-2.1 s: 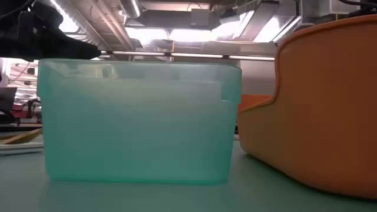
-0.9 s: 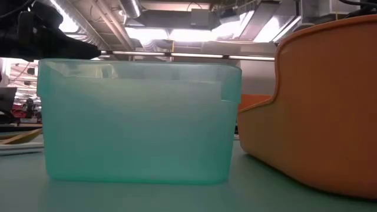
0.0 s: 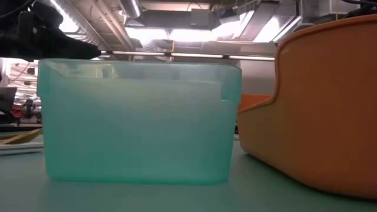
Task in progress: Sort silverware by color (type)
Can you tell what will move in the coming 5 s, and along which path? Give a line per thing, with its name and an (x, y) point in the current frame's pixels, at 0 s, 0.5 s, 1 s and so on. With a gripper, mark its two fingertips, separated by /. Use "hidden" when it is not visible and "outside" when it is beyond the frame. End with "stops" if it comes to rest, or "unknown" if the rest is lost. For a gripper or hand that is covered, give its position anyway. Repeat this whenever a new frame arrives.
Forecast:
robot's right gripper: (299, 50)/(299, 50) (303, 47)/(298, 51) (306, 45)/(295, 53) (301, 47)/(293, 55) (297, 36)/(289, 45) (283, 64)/(281, 66) (279, 95)/(276, 92) (286, 121)/(280, 118) (281, 131)/(273, 127) (285, 139)/(275, 136) (284, 139)/(280, 138)

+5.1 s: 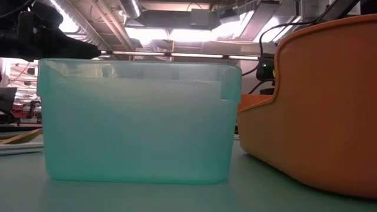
wooden spoon: hidden hidden hidden hidden hidden hidden (279, 98) (285, 48) (321, 29) hidden hidden
robot's right gripper: (285, 139)/(281, 138) (288, 140)/(285, 139) (287, 140)/(287, 140) (287, 140)/(287, 140) (288, 133)/(288, 133) (287, 118)/(287, 118) (291, 95)/(291, 95) (302, 43)/(302, 43) outside outside outside

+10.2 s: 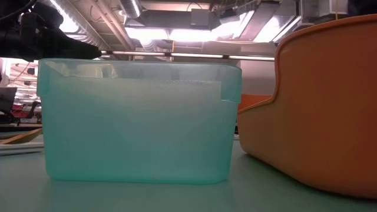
robot's right gripper: outside outside (336, 76)/(330, 80) (315, 84)/(309, 84) (320, 98)/(313, 97) (321, 118)/(313, 116) (318, 129)/(310, 127) (318, 131)/(310, 130) (326, 143)/(317, 142) (323, 144)/(316, 143) (319, 143)/(318, 143)

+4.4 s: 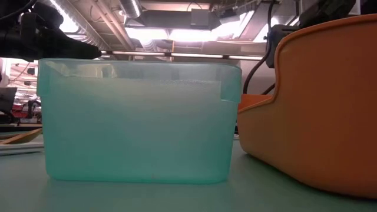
black spoon: hidden hidden hidden (259, 75) (255, 57) (284, 26) hidden hidden hidden hidden hidden
robot's right gripper: (324, 144)/(316, 143) (319, 143)/(319, 143) (304, 129)/(304, 129) (274, 93)/(274, 92) (246, 51)/(245, 51) (287, 0)/(286, 0) outside (335, 38)/(334, 38) (314, 85)/(314, 85) (318, 107)/(317, 107) (318, 127)/(317, 126)

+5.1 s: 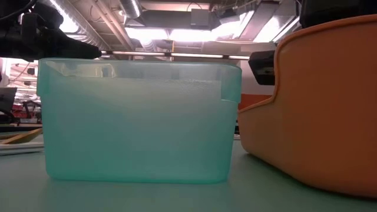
robot's left gripper: (101, 53)/(99, 50) (101, 53)/(99, 50) (101, 53)/(99, 50) (101, 53)/(99, 50) (101, 47)/(99, 40) (101, 36)/(98, 27) (103, 44)/(101, 34) (120, 31)/(120, 21) (145, 42)/(147, 35) (148, 92)/(151, 88) (140, 126)/(144, 125)
robot's right gripper: (318, 127)/(317, 126) (318, 127)/(317, 126) (329, 128)/(307, 125) (332, 128)/(304, 125) (317, 95)/(292, 94) (331, 64)/(308, 66) (355, 66)/(332, 70) (333, 26)/(315, 30) (334, 30)/(319, 34) (328, 41)/(316, 43) (324, 38)/(312, 40)

